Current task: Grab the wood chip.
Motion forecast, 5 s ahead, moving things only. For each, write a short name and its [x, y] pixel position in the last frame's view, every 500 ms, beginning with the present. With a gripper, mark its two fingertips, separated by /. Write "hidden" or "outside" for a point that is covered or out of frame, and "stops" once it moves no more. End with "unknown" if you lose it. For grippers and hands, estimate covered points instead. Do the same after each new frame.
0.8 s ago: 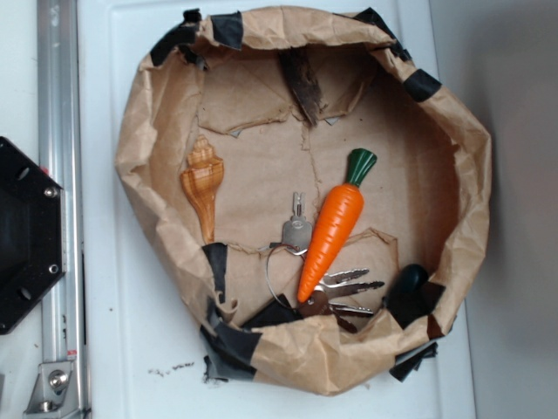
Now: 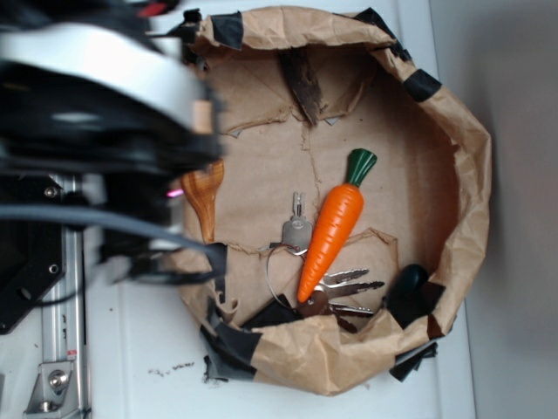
black robot gripper: [113, 205]/[179, 183] [166, 178]/[231, 156] [219, 151]/[284, 129] [250, 140]/[312, 119] [268, 140]/[325, 121] [268, 123]/[326, 104] [268, 108]/[324, 88] [273, 101]/[328, 83] [278, 100]/[326, 84] [289, 100]/[320, 89] [292, 101]/[317, 92]

